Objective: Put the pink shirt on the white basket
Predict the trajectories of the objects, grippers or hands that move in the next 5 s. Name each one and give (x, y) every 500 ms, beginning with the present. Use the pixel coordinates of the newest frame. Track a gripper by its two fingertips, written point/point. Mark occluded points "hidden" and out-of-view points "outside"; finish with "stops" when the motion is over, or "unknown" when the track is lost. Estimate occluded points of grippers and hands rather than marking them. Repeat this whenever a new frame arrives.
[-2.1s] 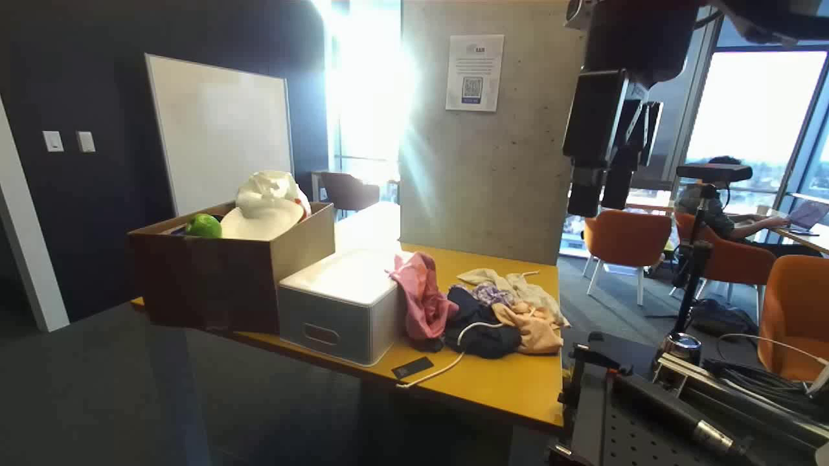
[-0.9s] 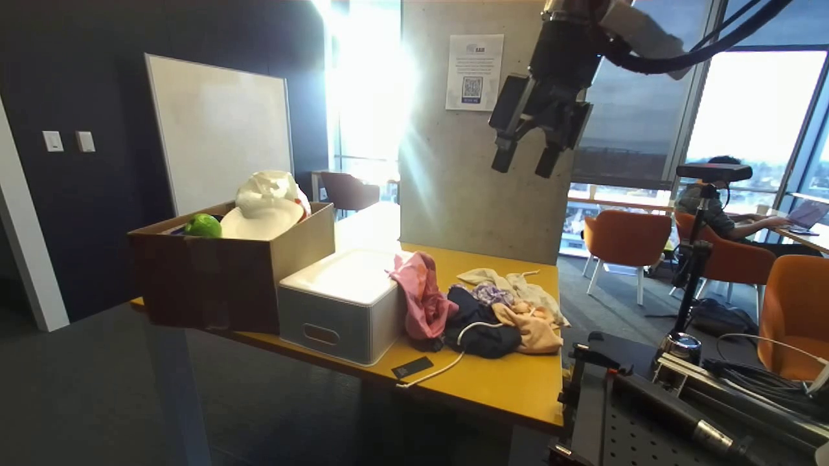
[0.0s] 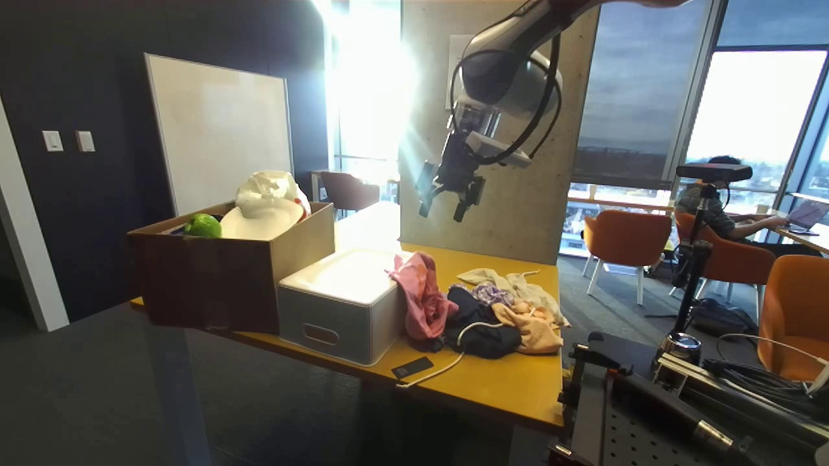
gripper: (457, 220)/(425, 216) (448, 242)/(418, 240) (442, 251)/(413, 249) (435, 263)/(405, 261) (432, 266)/(402, 264) (432, 273)/(402, 272) (426, 260)/(396, 256) (429, 264)/(399, 261) (431, 270)/(401, 266) (417, 265)/(387, 260) (425, 276)/(395, 271)

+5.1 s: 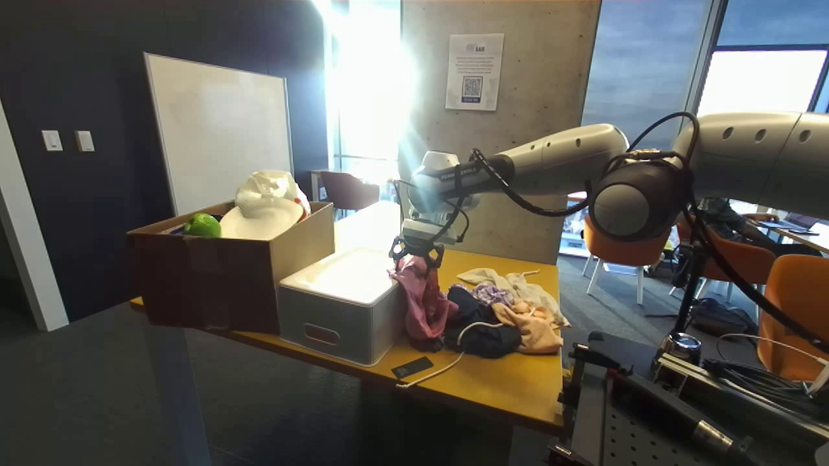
pink shirt: (424, 299) (424, 297) (424, 294) (412, 254) (398, 245) (383, 244) (371, 246) (372, 263) stops
gripper: (426, 277)/(398, 272) (414, 272)/(402, 269) (410, 261)/(409, 261) (396, 207)/(394, 207) (358, 165)/(356, 164) (357, 166)/(355, 166) (367, 192)/(360, 191) (382, 192)/(357, 184) (415, 194)/(382, 188) (430, 230)/(395, 229) (430, 232)/(395, 231)

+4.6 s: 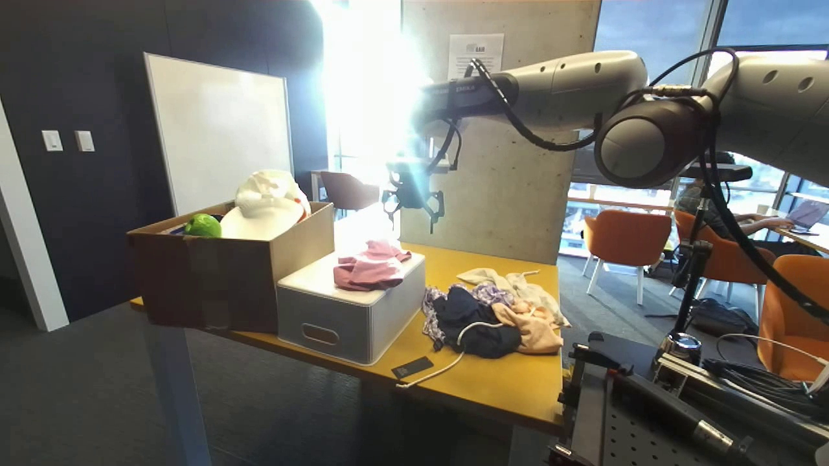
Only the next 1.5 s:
gripper: (430, 233)/(396, 232) (430, 232)/(395, 232) (440, 236)/(407, 239) (434, 260)/(403, 262)

